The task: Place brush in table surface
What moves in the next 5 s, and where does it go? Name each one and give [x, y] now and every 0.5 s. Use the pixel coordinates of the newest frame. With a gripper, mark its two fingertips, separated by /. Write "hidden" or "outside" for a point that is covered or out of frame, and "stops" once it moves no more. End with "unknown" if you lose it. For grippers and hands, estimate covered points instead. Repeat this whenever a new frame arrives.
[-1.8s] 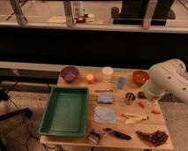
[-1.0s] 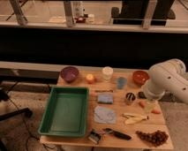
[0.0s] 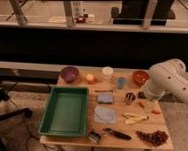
robot's right gripper: [147, 110]/[141, 89] [147, 110]/[141, 89] [142, 115]/[136, 94] [139, 121]/[132, 98] [136, 126]/[128, 103] [132, 130]/[123, 107] [127, 135]/[118, 112] [123, 140]/[113, 116] [119, 143]/[110, 119] [117, 145]/[108, 121] [115, 146]/[107, 123]

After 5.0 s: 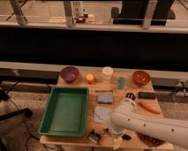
black-handled grill brush: [109, 135] [109, 135] [109, 135] [109, 135] [110, 138] [110, 139] [111, 139] [111, 139] [111, 138] [112, 135] [115, 143]
robot's right gripper: [115, 146]/[107, 123] [114, 146]/[106, 123] [113, 146]/[106, 124] [112, 145]/[107, 125] [112, 143]/[108, 127] [112, 143]/[108, 129] [111, 138]/[110, 133] [111, 137]/[110, 131] [112, 139]/[109, 125] [114, 138]/[110, 122] [115, 138]/[111, 121]

